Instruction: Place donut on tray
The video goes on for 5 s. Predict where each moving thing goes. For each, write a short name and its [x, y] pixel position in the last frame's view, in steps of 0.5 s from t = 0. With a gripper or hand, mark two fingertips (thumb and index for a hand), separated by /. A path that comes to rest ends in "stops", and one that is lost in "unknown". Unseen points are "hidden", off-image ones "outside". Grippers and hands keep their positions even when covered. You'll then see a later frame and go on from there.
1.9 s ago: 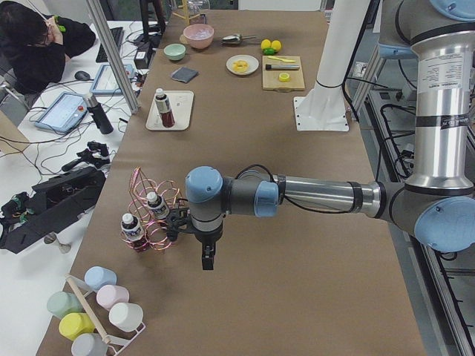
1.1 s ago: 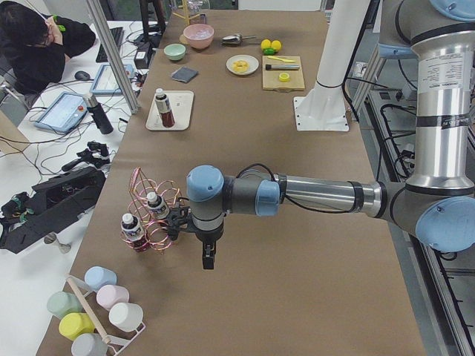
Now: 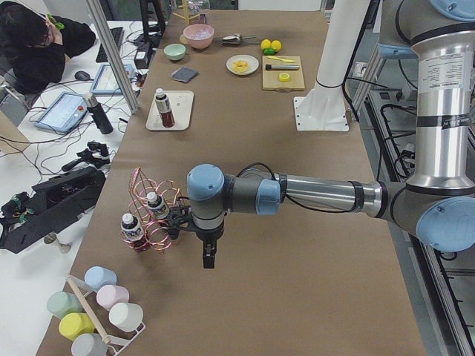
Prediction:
white plate: [242, 65] [242, 65] [242, 65] [242, 65] [242, 65] [242, 65] [242, 65] [242, 65] [242, 65] [237, 68] [232, 72]
yellow donut: [240, 66] [240, 66] [240, 66] [240, 66] [240, 66] [240, 66] [240, 66] [240, 66] [240, 66] [235, 70] [231, 73]
left gripper: outside outside outside [233, 19]/[234, 17] [237, 34]/[237, 31] [240, 49]/[240, 45] [241, 53]/[241, 50] [241, 57]/[241, 54] [242, 61]/[242, 59] [238, 62]/[239, 60] [235, 63]/[236, 62]
right gripper: [209, 268]/[209, 263] [209, 269]/[210, 263] [210, 269]/[211, 264] [211, 270]/[212, 265] [211, 270]/[212, 265] [212, 271]/[212, 265] [212, 272]/[213, 266] [213, 273]/[213, 268] [213, 274]/[214, 269] [214, 276]/[214, 270] [214, 277]/[215, 272]

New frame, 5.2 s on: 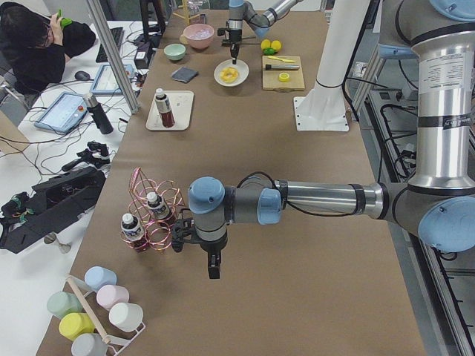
white plate: [231, 73] [212, 78] [193, 82] [176, 87] [173, 93] [170, 98] [171, 102] stops
yellow donut: [229, 74] [210, 79] [191, 84] [173, 89] [170, 94] [168, 99] [169, 102] stops
left gripper: [234, 64]/[235, 62] [217, 69]/[218, 67] [199, 73]/[201, 72] [183, 78]/[185, 77] [180, 83]/[181, 82] [177, 88]/[178, 87] [174, 87]/[181, 84] [175, 76]/[184, 72] [179, 60]/[186, 56] outside outside
right gripper: [215, 278]/[215, 273] [213, 276]/[213, 271] [211, 275]/[212, 269] [209, 273]/[210, 268] [207, 271]/[207, 265] [204, 269]/[205, 263] [203, 268]/[204, 263] [203, 268]/[203, 263] [203, 269]/[203, 263] [204, 270]/[205, 265] [206, 271]/[207, 266]
human hand: [55, 21]/[57, 14] [54, 22]/[55, 15] [53, 23]/[53, 17] [53, 24]/[51, 18] [53, 24]/[51, 17] [53, 24]/[52, 17] [53, 24]/[52, 17] [55, 23]/[56, 16] [57, 22]/[61, 16] [61, 23]/[67, 18] [65, 25]/[72, 21]

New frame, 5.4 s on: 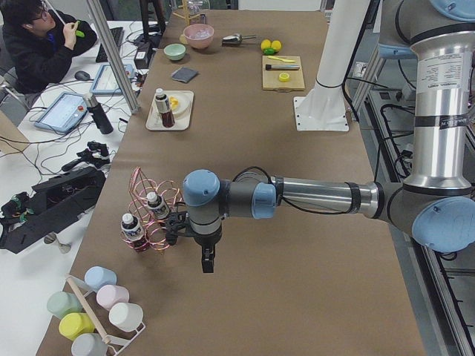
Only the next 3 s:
green-handled reacher stick: [56, 13] [58, 13] [59, 14] [61, 15] [75, 15] [89, 15] [100, 15]
human hand: [69, 26]/[77, 23] [68, 26]/[77, 25] [67, 27]/[76, 27] [66, 28]/[76, 29] [64, 28]/[74, 28] [61, 29]/[73, 28] [59, 30]/[71, 27]

